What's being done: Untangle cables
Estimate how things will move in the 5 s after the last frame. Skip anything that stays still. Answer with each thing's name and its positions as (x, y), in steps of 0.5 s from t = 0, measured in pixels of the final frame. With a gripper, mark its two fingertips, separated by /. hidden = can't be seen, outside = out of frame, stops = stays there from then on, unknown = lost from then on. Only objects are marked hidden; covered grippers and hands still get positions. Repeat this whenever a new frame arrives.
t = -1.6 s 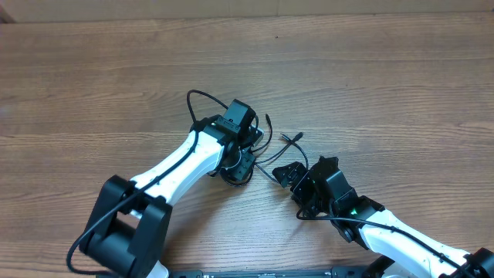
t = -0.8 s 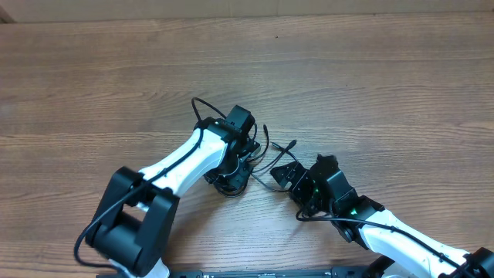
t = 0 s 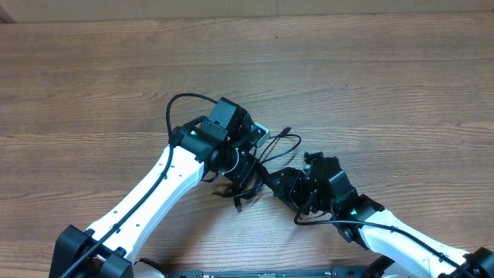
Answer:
black cable bundle: (252, 174) (253, 176) (255, 178) (255, 179) (255, 179) (258, 178) (247, 178) (232, 178) (239, 178) (245, 180) (245, 180)
robot's left gripper: (251, 170)/(251, 170) (252, 170)/(253, 171) (253, 165)/(253, 165) (239, 159)/(248, 159) (218, 157)/(246, 166) (231, 180)/(242, 187) (220, 188)/(220, 188) (194, 184)/(225, 183) (200, 168)/(232, 172) (220, 165)/(252, 154) (217, 147)/(241, 173)
robot's right gripper: (265, 180)/(275, 190) (266, 176)/(275, 190) (272, 177)/(284, 199) (273, 175)/(286, 197) (273, 175)/(290, 193) (272, 175)/(292, 193) (263, 185)/(277, 197) (264, 184)/(283, 198) (267, 181)/(288, 196) stops

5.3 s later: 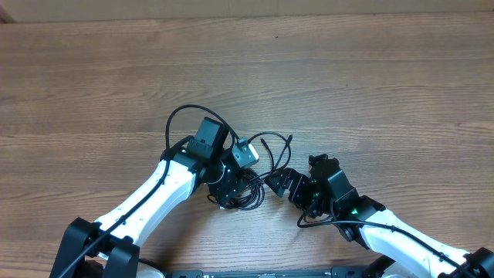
black cable bundle: (245, 180) (245, 180) (245, 180) (246, 171) (246, 163) (246, 154) stops
robot's left gripper: (225, 163)/(240, 187) (229, 163)/(241, 183) (221, 164)/(234, 180) (226, 174)/(234, 182) (230, 175)/(230, 175) (230, 162)/(230, 162) (230, 165)/(230, 165) (231, 165)/(231, 165) (233, 166)/(233, 165) (227, 162)/(227, 162) (227, 162)/(227, 162)
robot's right gripper: (268, 181)/(290, 196) (269, 180)/(291, 196) (269, 180)/(291, 196) (269, 180)/(291, 196) (268, 180)/(291, 196) (257, 180)/(270, 185) (256, 162)/(266, 164) (251, 170)/(259, 173) (256, 172)/(256, 172) (256, 177)/(256, 177) (257, 168)/(264, 167)

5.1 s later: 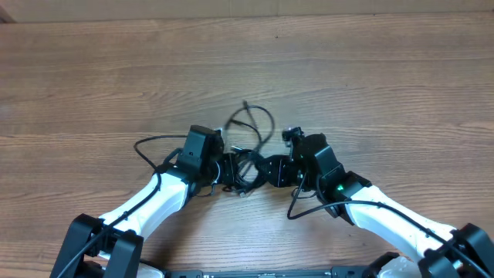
black cable bundle: (246, 158) (258, 159) (265, 158) (255, 163) (246, 163) (245, 158) (245, 155) stops
robot's left gripper: (234, 166)/(234, 166) (246, 169)/(247, 169) (263, 160)/(263, 160) (245, 152)/(245, 152) (227, 158)/(227, 157) (227, 158)/(227, 158) (228, 146)/(238, 146) (220, 155)/(235, 158) (228, 156)/(230, 156) stops
robot's right gripper: (259, 164)/(266, 164) (264, 171)/(273, 172) (271, 171)/(271, 171) (266, 183)/(266, 183) (252, 169)/(252, 169) (273, 153)/(273, 153) (281, 174)/(292, 183) (275, 166)/(295, 183) (269, 165)/(279, 169) (252, 159)/(262, 157) (253, 168)/(263, 165)

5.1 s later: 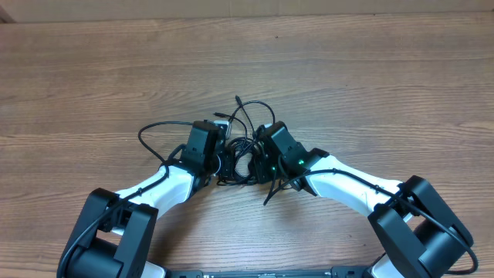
robot's right gripper: (252, 166)/(260, 164) (251, 171)/(257, 169) (246, 162)/(253, 159) (257, 158)/(264, 156) (255, 152)/(264, 147) (263, 154)/(267, 152) (254, 172)/(254, 172) (241, 176)/(241, 176) (248, 175)/(258, 171) (260, 159)/(269, 158) (265, 151)/(277, 147)

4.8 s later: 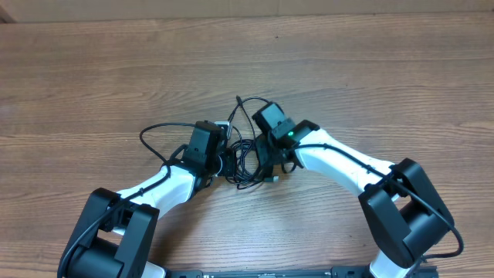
black cable bundle: (246, 153) (245, 154) (245, 159) (245, 162) (245, 163) (246, 152) (249, 147) stops
robot's left gripper: (229, 156)/(232, 156) (229, 156)/(232, 156) (229, 156)/(231, 156) (229, 157)/(232, 157) (228, 156)/(234, 156) (229, 154)/(229, 154) (234, 132)/(237, 133) (227, 136)/(243, 137) (229, 143)/(236, 143) (230, 148)/(235, 145) (231, 150)/(231, 150)
robot's right gripper: (265, 152)/(274, 150) (256, 159)/(267, 155) (263, 168)/(263, 168) (252, 182)/(252, 182) (253, 180)/(256, 178) (266, 174)/(275, 174) (271, 162)/(284, 164) (267, 161)/(287, 164) stops

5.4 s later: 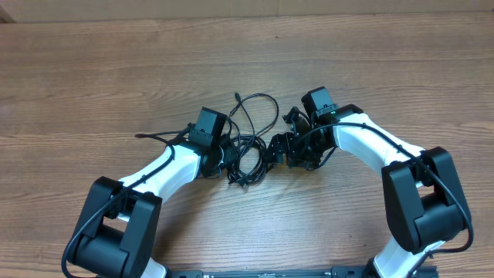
black cable bundle: (249, 150) (262, 154) (260, 154) (260, 154) (260, 154) (260, 154) (260, 154) (260, 154) (261, 155) (258, 148) (255, 142)
robot's left gripper: (228, 157)/(228, 157) (250, 167)/(250, 167) (244, 142)/(244, 142) (220, 143)/(244, 130) (223, 135)/(253, 135) (220, 127)/(253, 132) (233, 137)/(267, 141) (240, 136)/(273, 132) (254, 134)/(269, 132) (260, 135)/(260, 135) (258, 94)/(258, 94)
robot's right gripper: (265, 160)/(288, 163) (265, 160)/(288, 163) (265, 160)/(289, 163) (266, 160)/(291, 163) (264, 161)/(291, 165) (300, 131)/(334, 138) (330, 124)/(370, 132) (332, 131)/(372, 139) (332, 131)/(372, 140) (328, 132)/(368, 140) (308, 127)/(343, 138)

